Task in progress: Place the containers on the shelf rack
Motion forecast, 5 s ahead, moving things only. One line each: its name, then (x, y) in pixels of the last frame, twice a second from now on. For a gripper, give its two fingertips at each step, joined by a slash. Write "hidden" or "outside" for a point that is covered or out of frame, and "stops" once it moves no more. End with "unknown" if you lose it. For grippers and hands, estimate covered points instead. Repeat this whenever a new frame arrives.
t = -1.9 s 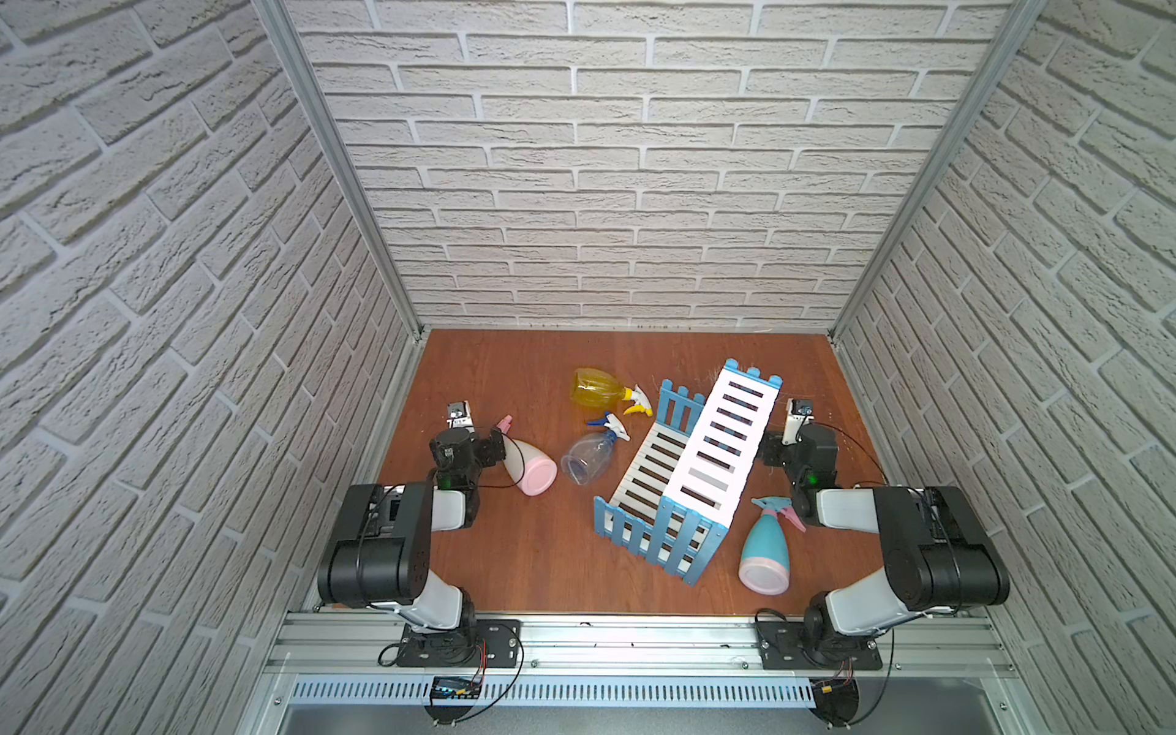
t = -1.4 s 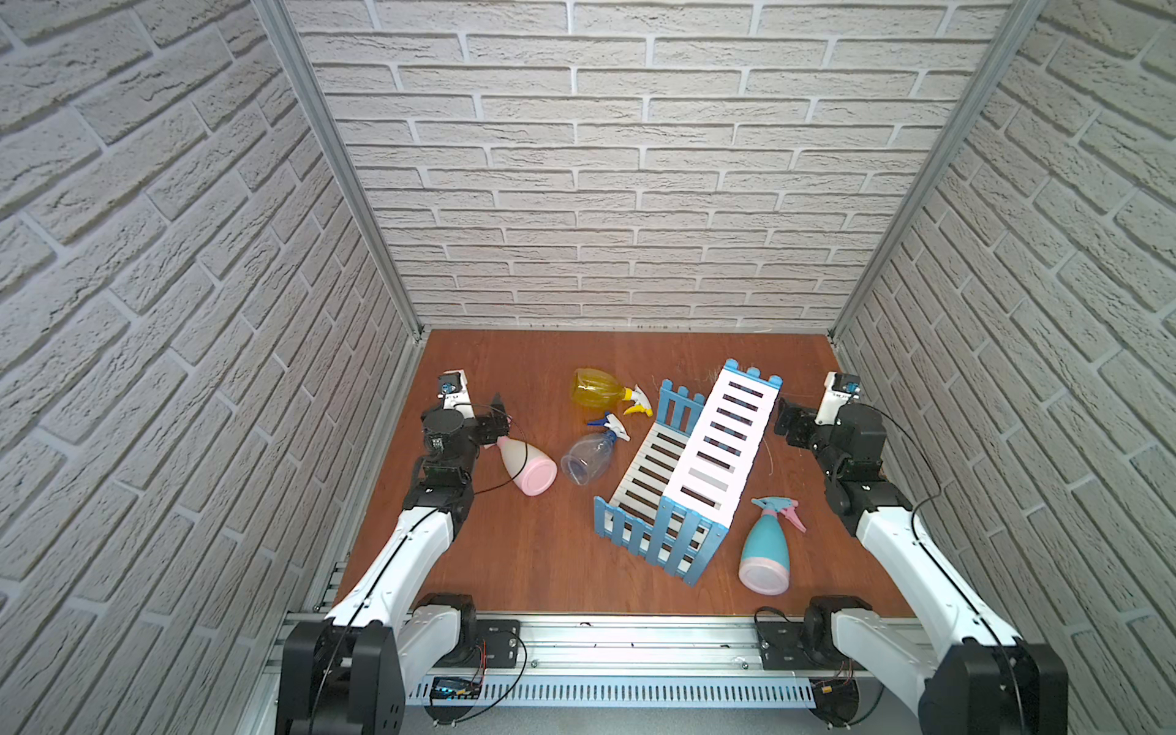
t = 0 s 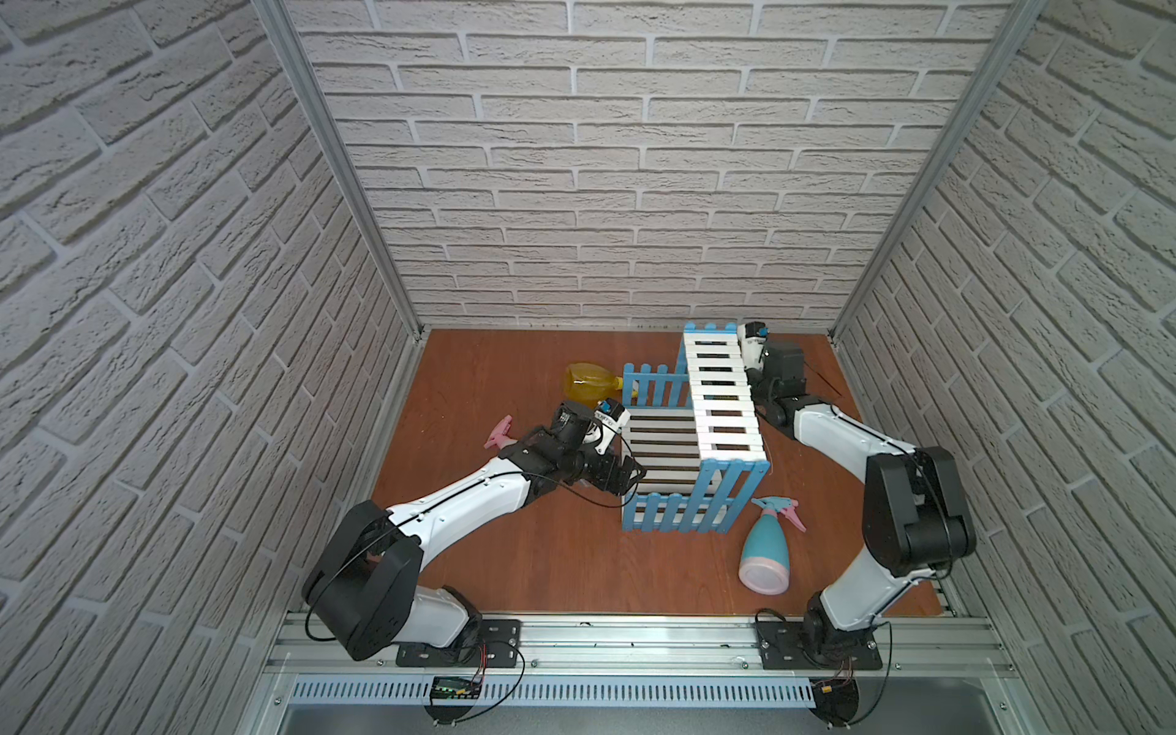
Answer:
blue and white shelf rack: (695, 435) (693, 422) (692, 409) (691, 404) (691, 404) (691, 404) (694, 398) (698, 390) stops
robot's left gripper: (615, 454)/(646, 472) (619, 439)/(654, 459) (551, 384)/(590, 393) (580, 352)/(610, 365) (610, 351)/(630, 365) (620, 362)/(626, 368) (618, 371)/(621, 374) (612, 392)/(616, 394) (598, 405)/(612, 407) (570, 384)/(614, 392) (512, 355)/(557, 359)
robot's right gripper: (707, 364)/(722, 366) (686, 340)/(703, 340) (761, 314)/(800, 317) (777, 389)/(810, 385) (740, 472)/(762, 467) (744, 453)/(768, 455) (751, 435)/(777, 442) (748, 413)/(775, 420) (749, 398)/(778, 406) (756, 392)/(800, 396) (698, 432)/(727, 414)

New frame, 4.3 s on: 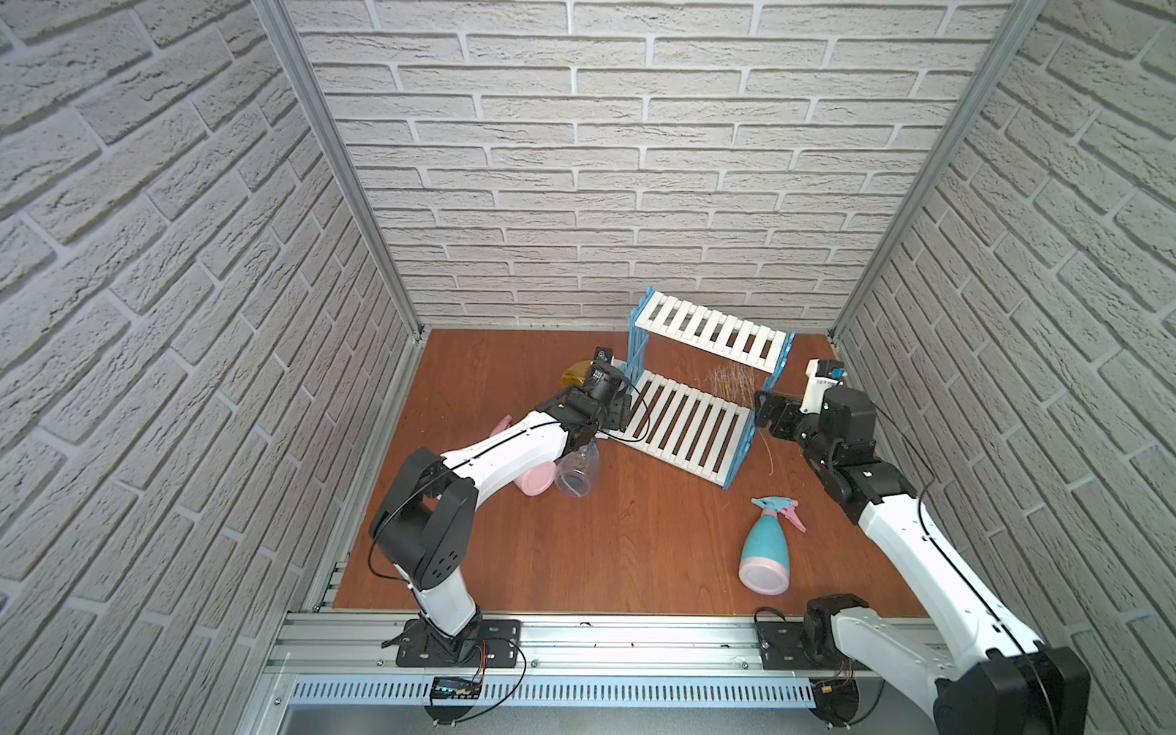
yellow spray bottle: (594, 379) (594, 379) (594, 379) (594, 379) (594, 375) (595, 371) (595, 371) (566, 378) (538, 379) (565, 375) (624, 402)
robot's left gripper: (585, 396)/(621, 402) (523, 361)/(570, 365) (524, 342)/(564, 350) (556, 359)/(588, 370) (565, 372)/(594, 381) (569, 371)/(598, 382) (569, 371)/(596, 382) (533, 402)/(565, 405) (510, 405)/(544, 402) (536, 388)/(569, 392) (577, 397)/(604, 408)
robot's right gripper: (758, 393)/(799, 403) (721, 416)/(755, 404) (672, 447)/(697, 424) (657, 455)/(681, 430) (656, 454)/(680, 430) (656, 454)/(680, 430) (657, 456)/(682, 432) (659, 451)/(686, 429) (657, 424)/(686, 415) (664, 376)/(691, 367) (668, 367)/(692, 367)

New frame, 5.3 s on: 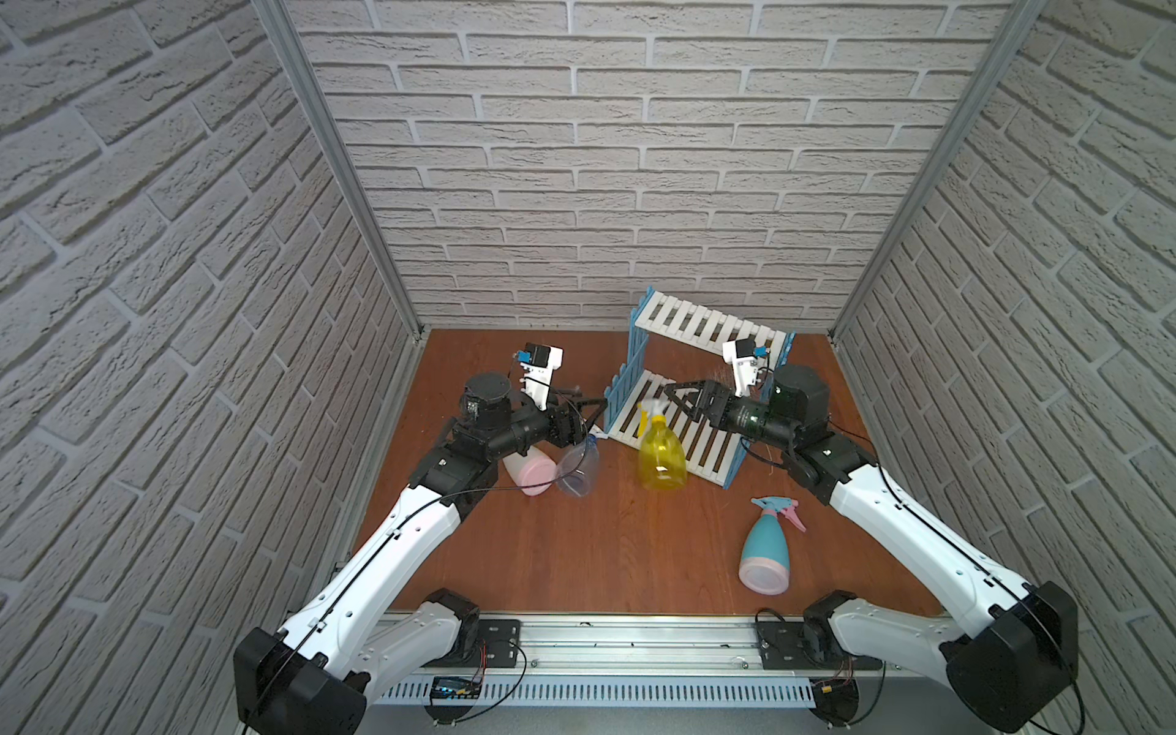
yellow spray bottle: (660, 452) (700, 377) (707, 358) (707, 358) (707, 358) (707, 358) (707, 358) (707, 358) (695, 356) (673, 364) (676, 371)
robot's left gripper: (583, 395)/(608, 403) (594, 428)/(628, 435) (578, 431)/(617, 434) (538, 413)/(578, 409) (527, 376)/(561, 362) (532, 363)/(563, 347) (535, 362)/(564, 347) (549, 354)/(576, 340) (567, 352)/(591, 339) (595, 365)/(615, 355) (602, 372)/(621, 361)
robot's right gripper: (667, 387)/(689, 395) (671, 406)/(704, 412) (693, 404)/(739, 391) (772, 289)/(816, 301) (761, 308)/(793, 327) (752, 284)/(785, 298) (742, 318)/(773, 333) (735, 317)/(761, 334) (702, 329)/(723, 343) (680, 347)/(698, 357) (673, 366)/(687, 372)

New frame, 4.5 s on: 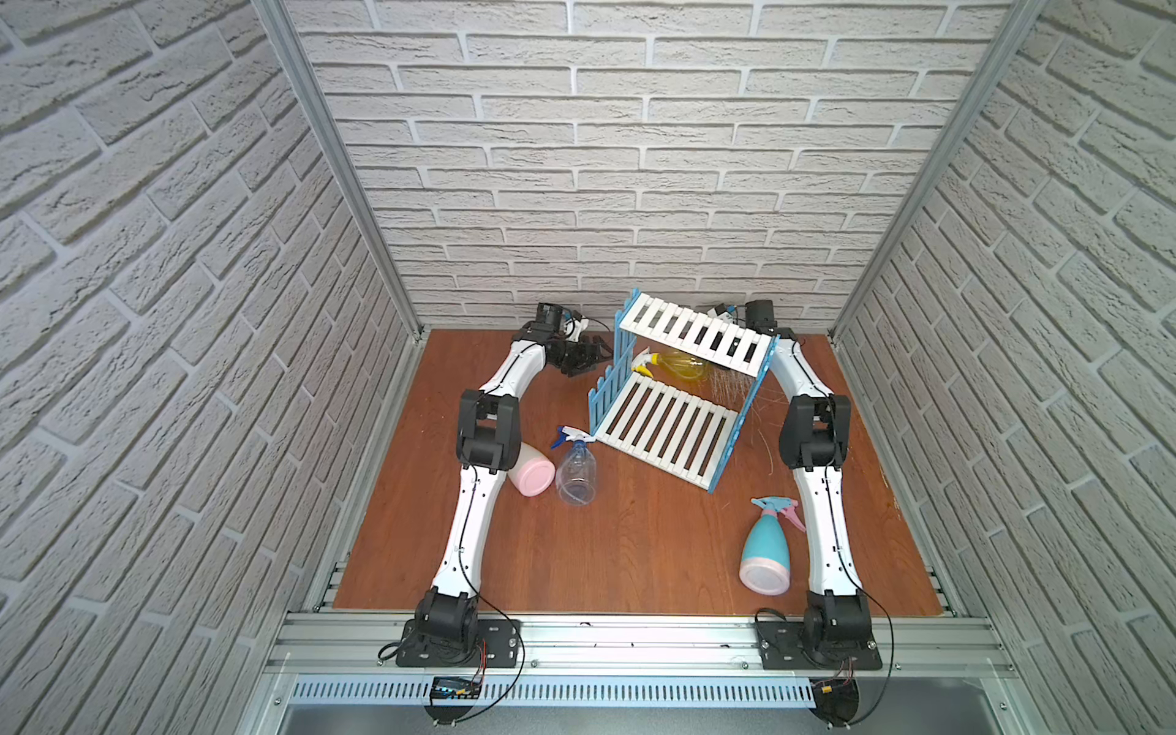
yellow spray bottle: (673, 364) (676, 371) (689, 368) (741, 323) (749, 295) (704, 308) (695, 318) (694, 320) (692, 325) (685, 322) (673, 312)
robot's left gripper: (595, 365)/(615, 355) (602, 372)/(621, 361) (581, 366)/(606, 355) (541, 328)/(571, 319) (558, 308)/(598, 308) (613, 283)/(648, 297) (623, 289)/(655, 301) (636, 300)/(671, 317) (643, 290)/(659, 297) (651, 292)/(657, 294) (635, 260)/(641, 262)
robot's right gripper: (680, 347)/(698, 357) (673, 366)/(687, 372) (685, 365)/(699, 370) (742, 314)/(768, 317) (761, 278)/(791, 278) (697, 324)/(723, 310) (691, 331)/(716, 315) (689, 333)/(714, 316) (685, 341)/(709, 323) (683, 344)/(712, 325) (697, 355)/(733, 334)

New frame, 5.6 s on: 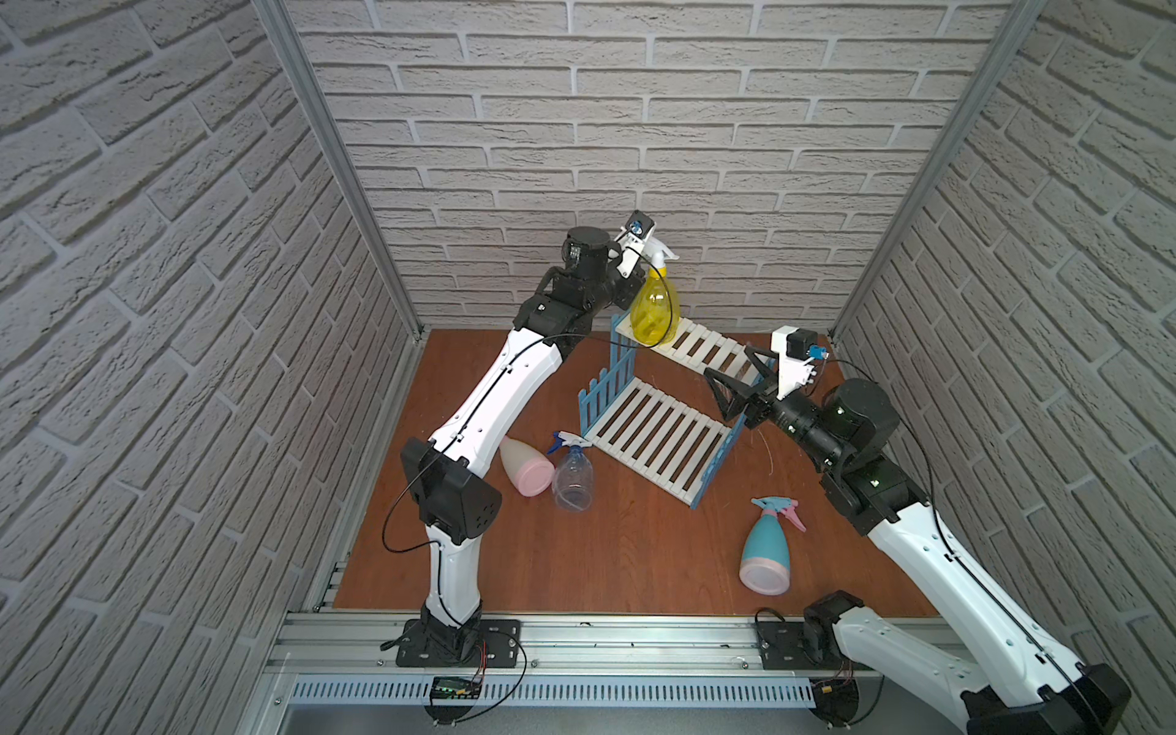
blue spray bottle with pink trigger: (766, 548) (766, 548) (766, 548) (766, 548) (766, 548) (766, 548) (770, 544) (779, 536) (788, 528) (807, 477) (819, 367)
robot's left gripper: (632, 255)/(637, 259) (636, 249)/(642, 253) (632, 261)/(644, 273) (617, 257)/(647, 285) (571, 291)/(616, 320) (498, 394)/(547, 404) (504, 423)/(549, 430) (505, 424)/(550, 430) (505, 424)/(550, 430) (500, 421)/(546, 428) (495, 423)/(542, 429)
robot's right gripper: (705, 371)/(745, 349) (704, 378)/(743, 357) (704, 380)/(744, 359) (711, 381)/(751, 359) (730, 387)/(775, 376) (761, 463)/(809, 477) (751, 532)/(800, 557) (737, 538)/(784, 564) (747, 540)/(782, 560) (797, 487)/(833, 507) (786, 379)/(823, 384)

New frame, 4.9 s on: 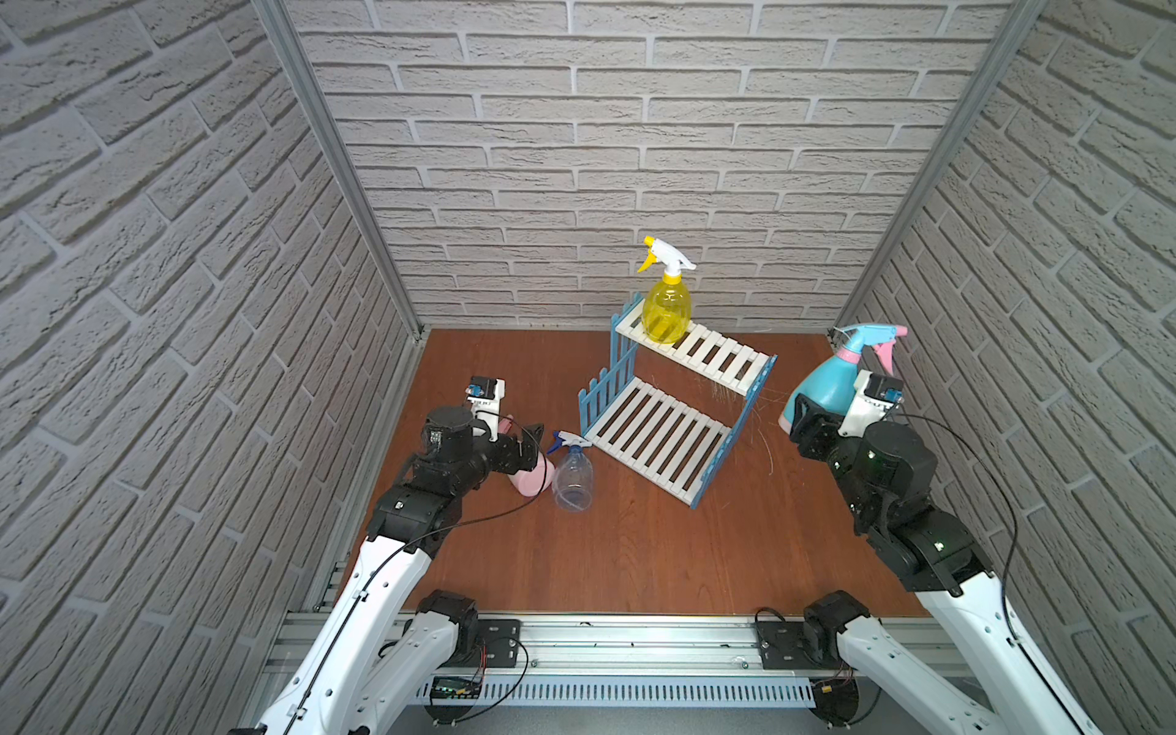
blue spray bottle with pink trigger: (834, 382) (757, 309) (734, 304) (729, 308) (728, 314) stops
robot's left gripper: (496, 423)/(543, 429) (495, 424)/(542, 430) (497, 424)/(543, 430) (497, 424)/(544, 430) (497, 424)/(544, 431) (497, 424)/(544, 431) (497, 424)/(544, 431) (487, 426)/(535, 428) (474, 472)/(517, 451) (483, 485)/(520, 455) (499, 478)/(533, 448)
robot's right gripper: (798, 397)/(836, 407) (731, 336)/(767, 325) (709, 330)/(740, 314) (706, 332)/(736, 317) (704, 336)/(736, 319) (705, 345)/(740, 326) (709, 342)/(754, 320) (741, 359)/(790, 337) (713, 411)/(749, 382) (656, 460)/(685, 427) (636, 462)/(665, 428)

